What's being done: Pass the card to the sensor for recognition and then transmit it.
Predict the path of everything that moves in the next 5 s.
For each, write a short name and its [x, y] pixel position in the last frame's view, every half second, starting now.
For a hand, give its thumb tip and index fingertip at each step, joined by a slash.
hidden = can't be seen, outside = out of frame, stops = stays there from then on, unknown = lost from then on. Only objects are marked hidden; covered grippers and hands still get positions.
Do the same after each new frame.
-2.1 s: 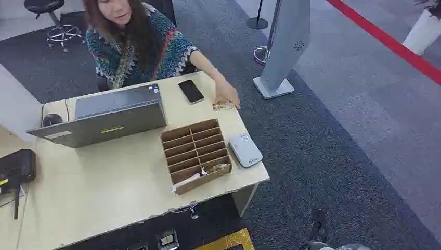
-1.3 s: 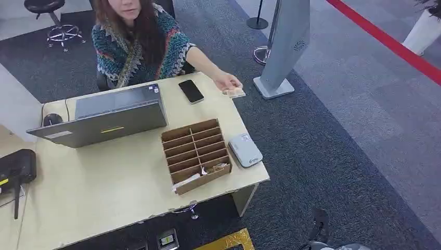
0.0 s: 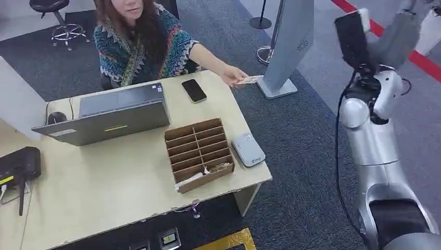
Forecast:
tan printed card: [249, 80] [240, 77] [233, 96] [232, 95] [231, 94] [236, 107] [246, 129] [251, 144] [250, 149] [248, 138] [246, 118]
right robot hand: [366, 46]/[405, 1] [241, 81]/[246, 28] [234, 100]/[225, 55] [232, 97]/[226, 68] [231, 93]/[227, 82] [236, 105]/[233, 101] [245, 127]/[243, 123] [250, 143]/[248, 139] [250, 149]/[248, 146] [248, 138]/[246, 134] [247, 117]/[244, 113]
human hand on the right: [243, 79]/[247, 79] [231, 78]/[237, 77] [227, 96]/[232, 95] [213, 96]/[218, 98] [199, 96]/[203, 101] [185, 76]/[187, 81] [173, 43]/[170, 47] [167, 29]/[162, 33] [166, 30]/[162, 33] [164, 32]/[160, 35] [162, 34]/[158, 36]

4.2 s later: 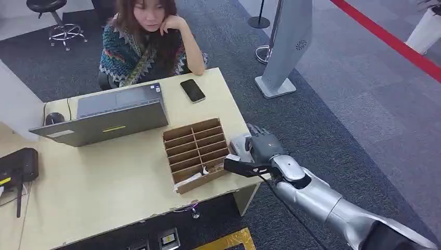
tan printed card: [249, 150] [247, 130] [245, 110] [235, 89] [195, 60] [182, 69] [176, 87] [175, 99] stops
right robot hand: [249, 151]/[247, 147] [248, 130]/[245, 126] [246, 109]/[244, 105] [237, 86]/[234, 82] [196, 58]/[191, 52] [187, 55]/[181, 37] [186, 59]/[180, 26] [182, 67]/[184, 23] [199, 115]/[209, 68] [215, 153]/[220, 109] [215, 177]/[211, 135]
human hand on the right: [165, 30]/[161, 34] [163, 33]/[159, 35] [161, 35]/[157, 37] [162, 41]/[160, 41] [178, 57]/[183, 55] [178, 71]/[183, 71] [174, 85]/[177, 89] [170, 90]/[173, 94] [145, 85]/[150, 91] [134, 83]/[139, 91] [135, 83]/[140, 90]

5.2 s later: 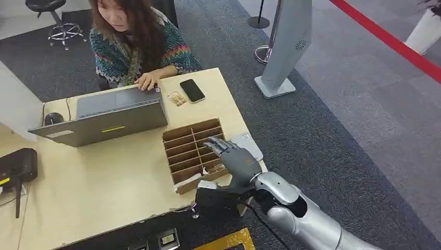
brown slotted organizer box: [198, 155] [198, 155] [198, 155] [198, 155] [198, 155] [198, 155] [198, 157] [199, 163] [199, 170] stops
thin beige card: [220, 167] [220, 167] [220, 167] [220, 167] [220, 167] [220, 168] [219, 170] [219, 176] [220, 178] [219, 164] [216, 119]
right robot hand: [213, 187]/[204, 143] [216, 188]/[208, 146] [218, 190]/[211, 149] [220, 191]/[213, 152] [216, 190]/[209, 153] [217, 186]/[211, 156] [219, 182]/[217, 163] [221, 178]/[219, 171] [222, 179]/[219, 174] [222, 164]/[218, 158] [219, 118]/[214, 115]
human hand on the right: [135, 83]/[140, 89] [135, 83]/[139, 90] [135, 83]/[139, 91] [135, 83]/[139, 91] [135, 83]/[139, 90] [136, 83]/[140, 89] [136, 82]/[139, 87] [118, 40]/[121, 33] [112, 29]/[118, 20] [121, 40]/[123, 32] [161, 69]/[170, 73]
human hand on the left: outside outside outside outside outside outside outside [113, 29]/[114, 23] [111, 28]/[113, 22] [119, 40]/[121, 35] outside

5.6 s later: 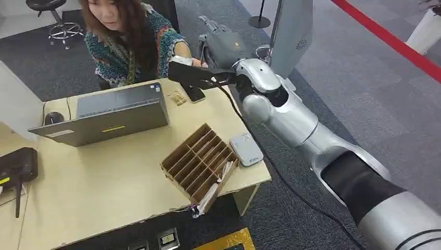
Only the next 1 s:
thin beige card: [203, 56] [175, 64] hidden
right robot hand: [206, 54]/[201, 50] [177, 61]/[172, 57] [192, 72]/[187, 55]
human hand on the right: [192, 70]/[205, 75] [178, 81]/[189, 83] [180, 73]/[193, 73]

